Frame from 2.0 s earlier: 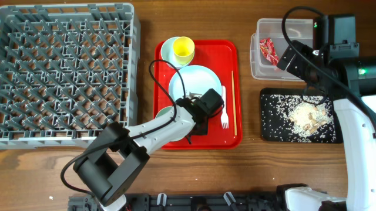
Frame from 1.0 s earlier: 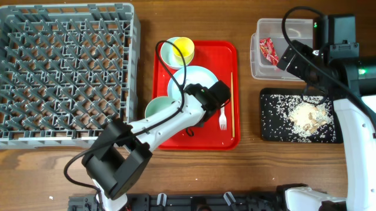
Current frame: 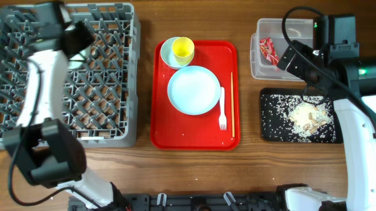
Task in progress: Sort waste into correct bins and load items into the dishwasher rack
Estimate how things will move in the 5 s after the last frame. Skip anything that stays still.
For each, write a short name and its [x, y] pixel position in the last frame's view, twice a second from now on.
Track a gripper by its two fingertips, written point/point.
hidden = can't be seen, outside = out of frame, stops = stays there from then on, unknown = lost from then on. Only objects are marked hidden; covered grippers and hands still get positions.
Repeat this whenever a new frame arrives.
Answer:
pale green bowl: [73, 55] [69, 59] [64, 64] [61, 69] [61, 75] [60, 81] hidden hidden [59, 86] stops
robot's left gripper: [86, 38]/[86, 38] [70, 36]/[70, 36] [65, 52]/[64, 47] [42, 76]/[39, 69] [40, 62]/[40, 62] [56, 75]/[56, 75] [53, 92]/[53, 92] [118, 80]/[140, 66] [188, 84]/[216, 91] [182, 77]/[210, 82] [175, 14]/[206, 23]

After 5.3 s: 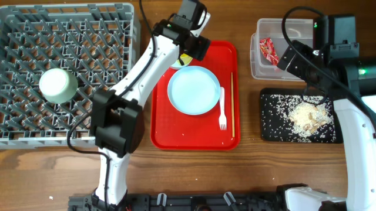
yellow cup: [183, 50] hidden [181, 52] [177, 52] [175, 53] [174, 53] [173, 53] hidden [105, 15] [91, 25] [77, 35]
robot's left gripper: [182, 38]/[202, 49] [181, 53]/[198, 62] [179, 53]/[193, 59] [177, 50]/[191, 56] [171, 49]/[185, 54] [171, 51]/[183, 55] [177, 55]/[177, 55] [182, 38]/[182, 38] [105, 4]/[105, 4] [74, 28]/[76, 22] [62, 44]/[64, 34]

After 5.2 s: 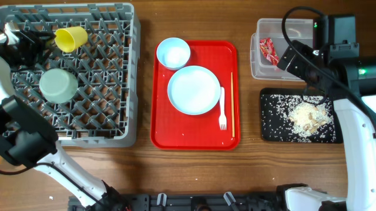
yellow cup: [71, 39] [71, 39] [71, 39] [71, 38] [71, 36] [70, 36] [64, 36] [58, 36] [51, 37] [43, 42] [41, 43]
robot's left gripper: [54, 46]/[55, 37] [49, 26]/[49, 26] [78, 27]/[79, 27] [74, 33]/[74, 33] [58, 41]/[58, 41] [65, 15]/[65, 15] [74, 26]/[74, 26] [62, 32]/[62, 32] [47, 39]/[47, 39] [43, 49]/[43, 49] [45, 34]/[47, 30]

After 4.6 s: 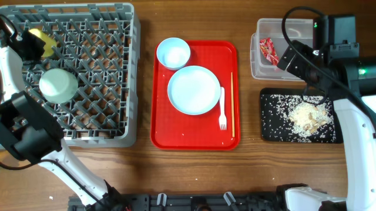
light blue bowl: [173, 53] [173, 53] [173, 53] [173, 53] [166, 44] [159, 35] [152, 26] [92, 22] [79, 29] [73, 36] [65, 41]
robot's left gripper: [42, 49]/[42, 49] [52, 33]/[58, 17] [159, 41]/[186, 36] [181, 49]/[199, 52] [182, 56]/[193, 57] [183, 57]/[183, 57] [171, 28]/[171, 28] [94, 6]/[94, 6] [77, 14]/[77, 14] [77, 17]/[77, 17] [60, 31]/[58, 26]

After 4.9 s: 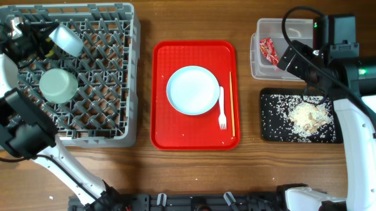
light blue bowl: [66, 40] [62, 48] [61, 55] stops
light blue plate: [193, 90] [193, 90] [193, 90] [193, 90] [193, 90] [193, 90] [193, 90] [192, 90] [187, 87] [180, 83] [177, 70]
robot's left gripper: [61, 29]/[59, 25] [41, 43]/[41, 23] [53, 28]/[53, 28] [53, 58]/[53, 58] [75, 47]/[83, 36] [181, 75]/[208, 77] [200, 97]/[218, 101] [203, 104]/[218, 109] [200, 95]/[210, 99] [202, 93]/[203, 93] [198, 73]/[198, 73]

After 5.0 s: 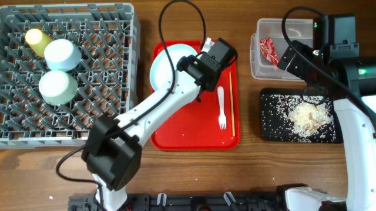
light blue plate: [177, 70] [143, 36] [128, 40] [114, 45] [108, 46] stops
white plastic fork: [222, 108] [222, 108] [222, 108] [222, 108] [222, 108] [222, 108] [222, 108] [222, 108] [222, 108] [219, 105] [210, 97]
robot's left gripper: [198, 73]/[198, 73] [168, 38]/[168, 38] [117, 13]/[117, 13] [113, 17]/[113, 17] [65, 28]/[75, 11] [26, 134]/[29, 97] [24, 148]/[22, 110] stops
robot's right gripper: [288, 58]/[321, 75] [288, 58]/[321, 75] [288, 58]/[321, 75] [288, 58]/[321, 75] [288, 58]/[321, 75] [288, 58]/[321, 75] [267, 42]/[292, 62] [217, 102]/[239, 104] [218, 108]/[230, 107] [224, 109]/[226, 109] [217, 104]/[219, 104]

